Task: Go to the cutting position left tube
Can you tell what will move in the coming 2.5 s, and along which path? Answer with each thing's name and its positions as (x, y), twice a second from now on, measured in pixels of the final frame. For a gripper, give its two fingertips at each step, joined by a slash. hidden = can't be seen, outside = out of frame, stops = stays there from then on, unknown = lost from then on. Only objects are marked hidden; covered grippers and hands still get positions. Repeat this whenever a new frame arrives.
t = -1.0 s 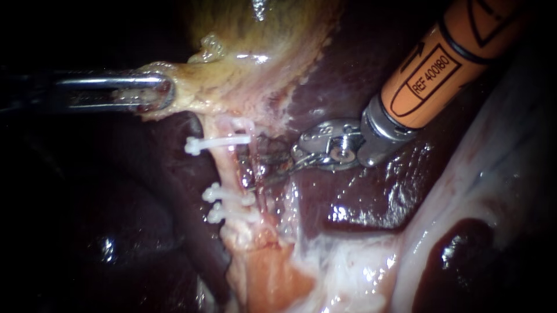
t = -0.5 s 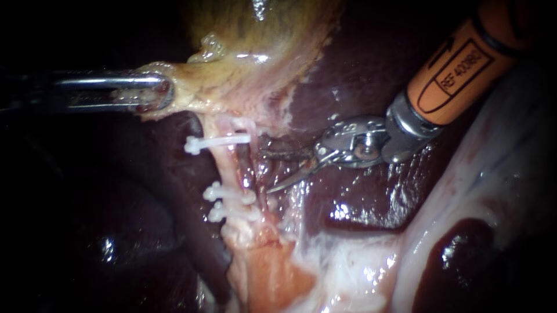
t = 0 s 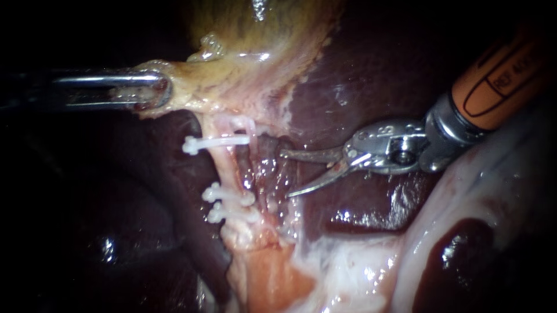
pale duct with white clips: (229, 174) (229, 174) (225, 173) (222, 172) (216, 174) (211, 181)
right gripper: (279, 153)/(287, 196) (243, 160)/(247, 203) (231, 161)/(231, 199) (198, 160)/(190, 194) (167, 163)/(166, 202) (151, 177)/(156, 219)

